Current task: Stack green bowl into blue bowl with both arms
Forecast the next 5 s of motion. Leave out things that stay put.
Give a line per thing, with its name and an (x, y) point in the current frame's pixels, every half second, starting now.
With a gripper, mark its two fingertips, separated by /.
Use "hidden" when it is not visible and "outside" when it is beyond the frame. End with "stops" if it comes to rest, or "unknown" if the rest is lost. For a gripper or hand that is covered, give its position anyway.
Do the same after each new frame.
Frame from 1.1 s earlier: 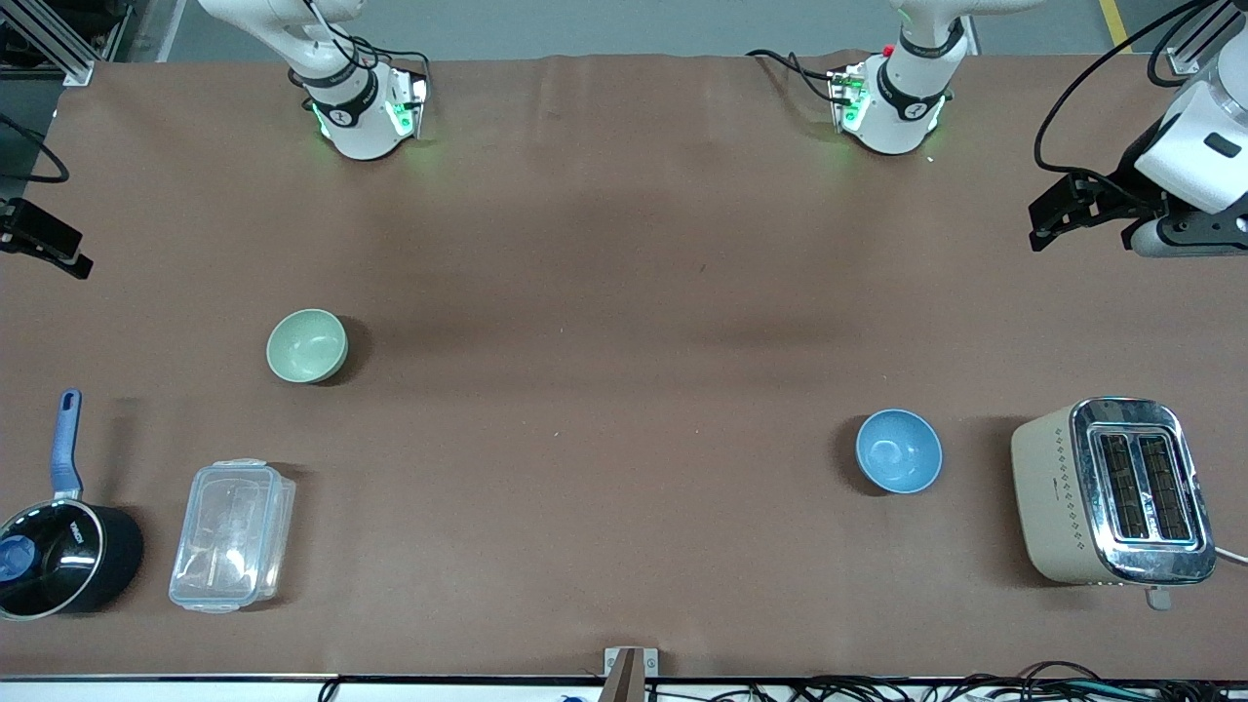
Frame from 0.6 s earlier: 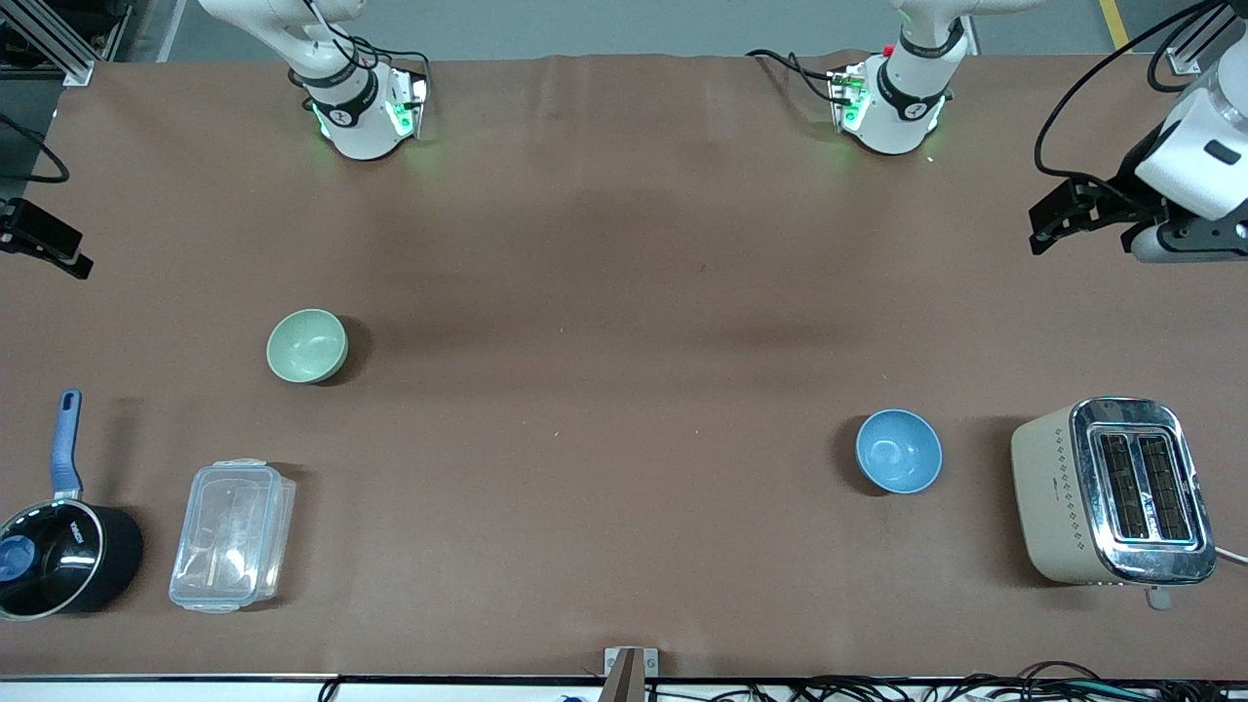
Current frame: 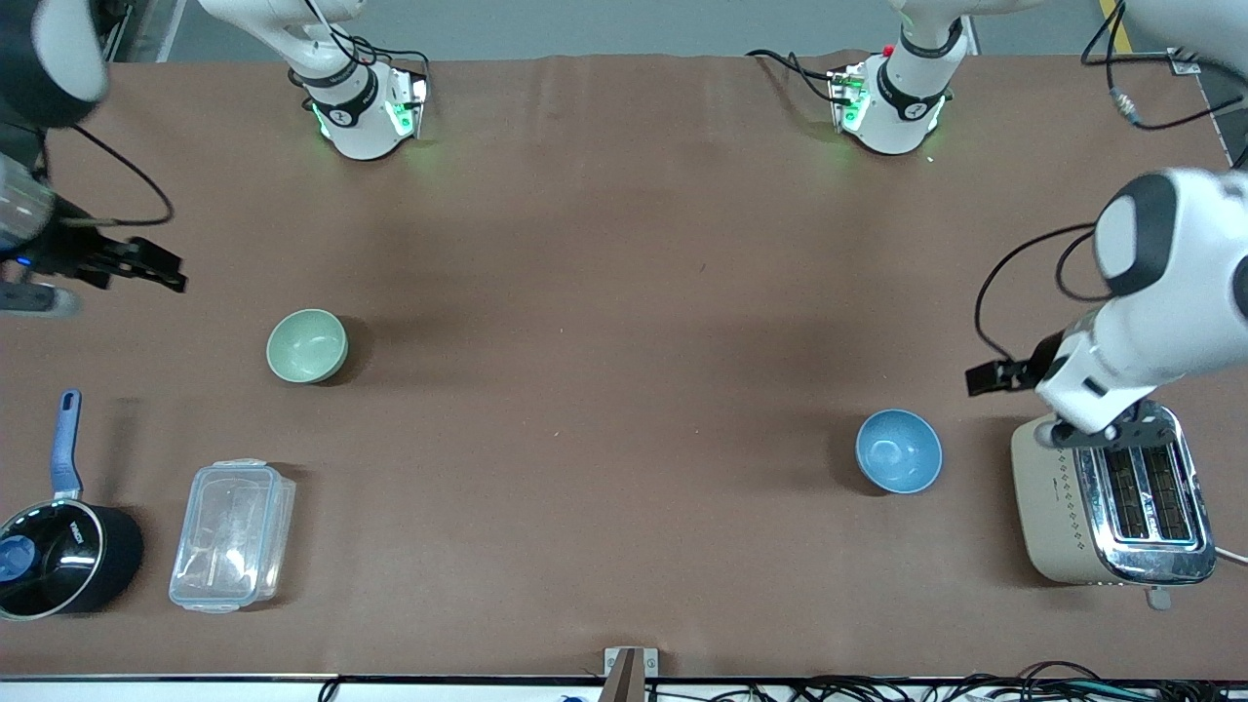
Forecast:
green bowl: (306, 345) (306, 345) (306, 345) (297, 344) (279, 341) (317, 343) (439, 351) (510, 351) (542, 350) (569, 350) (596, 349)
blue bowl: (899, 450) (899, 450) (897, 449) (834, 435) (724, 411) (642, 387) (602, 366) (593, 361) stops
robot's left gripper: (974, 389)/(1040, 386) (927, 446)/(980, 443) (920, 450)/(942, 448) (922, 458)/(925, 458) (795, 437)/(798, 436) (653, 362)/(656, 361) (624, 346)/(627, 345) (618, 378)/(650, 368) (729, 415)/(788, 393) (886, 394)/(956, 376) (993, 333)/(1078, 327)
robot's right gripper: (107, 282)/(178, 285) (223, 317)/(278, 319) (246, 337)/(295, 342) (266, 342)/(291, 345) (265, 339)/(269, 339) (257, 339)/(261, 340) (406, 338)/(409, 339) (479, 338)/(482, 340) (552, 328)/(554, 329) (567, 333)/(569, 334) (564, 331)/(567, 333)

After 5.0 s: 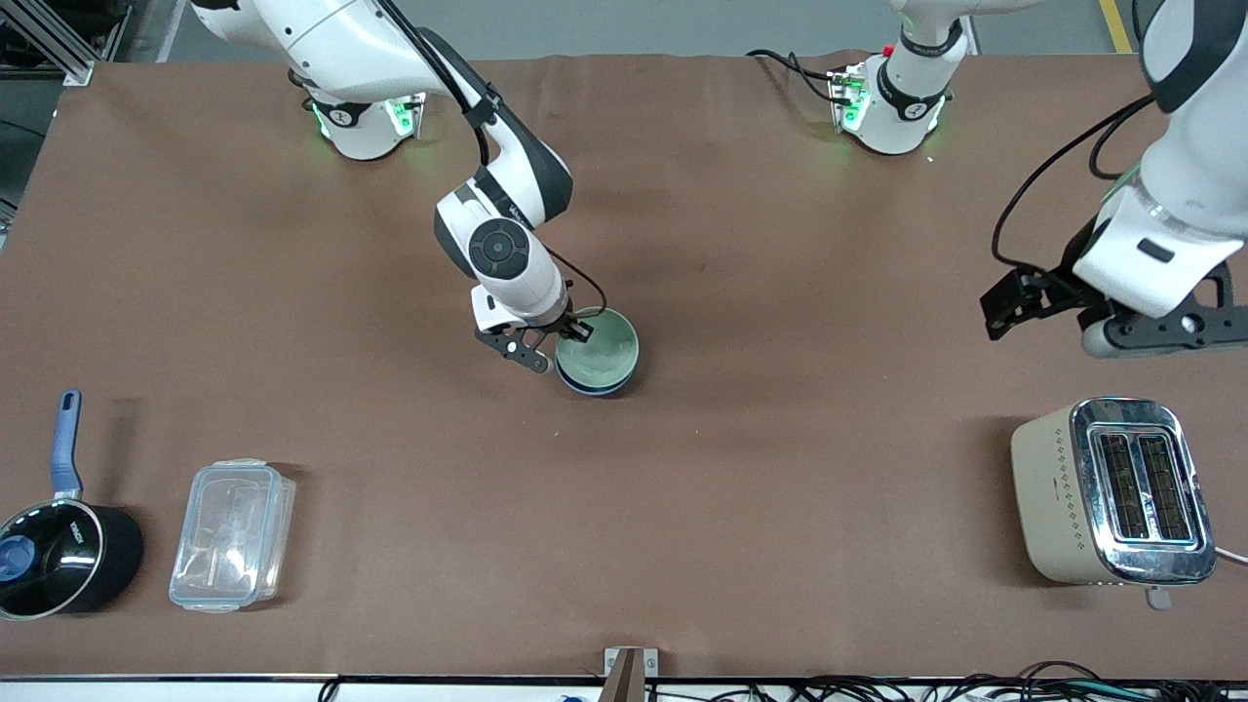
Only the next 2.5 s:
robot's left gripper: (995, 331)/(1079, 325) (1029, 261)/(1116, 261) (1014, 228)/(1098, 227) (1019, 229)/(1102, 227) (1028, 231)/(1111, 228) (1030, 231)/(1113, 228)
robot's right gripper: (564, 331)/(567, 333) (548, 334)/(572, 348) (360, 335)/(421, 358) (63, 275)/(147, 288) (25, 239)/(108, 250) (30, 240)/(113, 251)

